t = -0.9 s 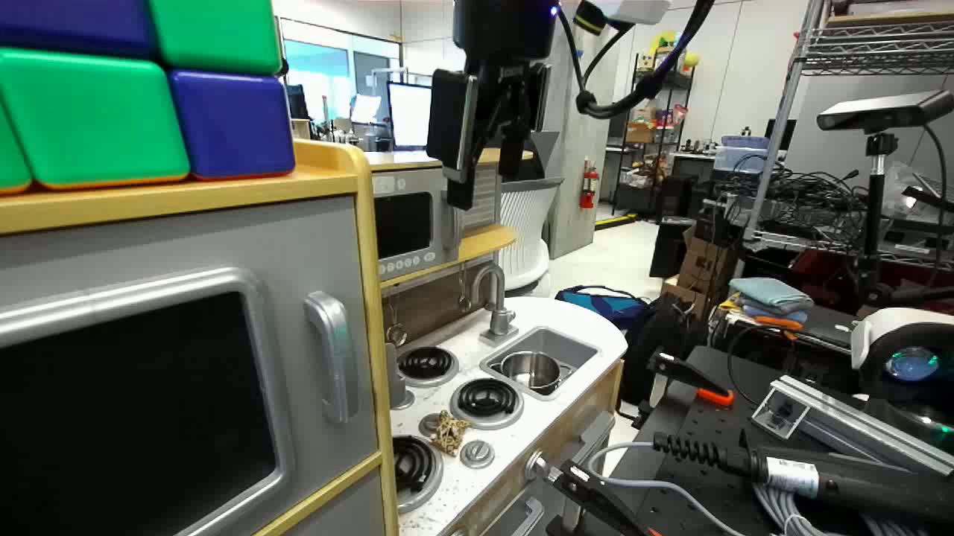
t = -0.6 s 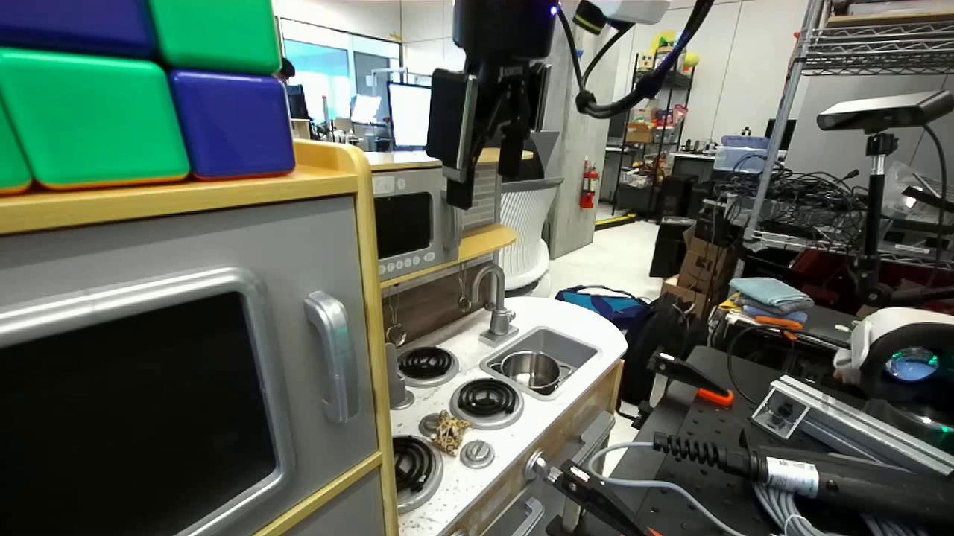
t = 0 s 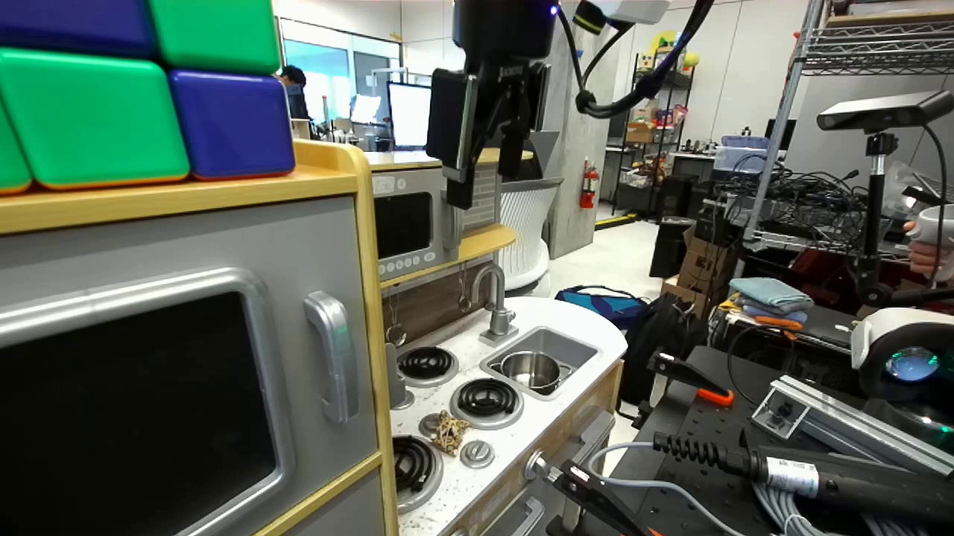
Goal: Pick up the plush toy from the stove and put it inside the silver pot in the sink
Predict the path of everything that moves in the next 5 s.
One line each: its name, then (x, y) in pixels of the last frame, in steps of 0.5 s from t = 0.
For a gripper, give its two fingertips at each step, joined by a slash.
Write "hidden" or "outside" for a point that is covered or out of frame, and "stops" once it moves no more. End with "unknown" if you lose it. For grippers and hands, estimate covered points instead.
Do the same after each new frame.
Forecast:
leopard-print plush toy: (449, 433) (449, 433) (449, 433) (449, 433) (449, 433) (449, 433) (449, 433) (449, 433) (444, 433) (447, 427) (473, 394)
gripper: (506, 175)/(461, 203) (493, 187)/(436, 204) (527, 276)/(474, 288) (516, 307)/(463, 319) (510, 338)/(456, 349) (492, 388)/(438, 398) (487, 408)/(434, 413) (479, 420)/(427, 427) (463, 426)/(430, 431) (443, 424)/(434, 425) (467, 394)/(463, 394)

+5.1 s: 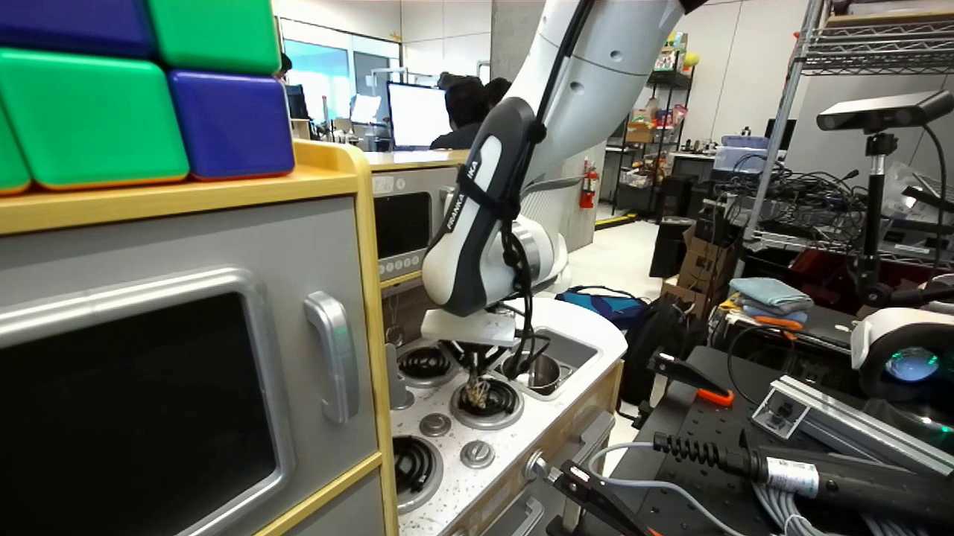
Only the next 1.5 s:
leopard-print plush toy: (477, 390) (519, 356) (529, 362) (524, 372)
gripper: (478, 383)/(474, 383) (526, 347)/(522, 346) (536, 354)/(533, 354) (530, 351)/(508, 347)

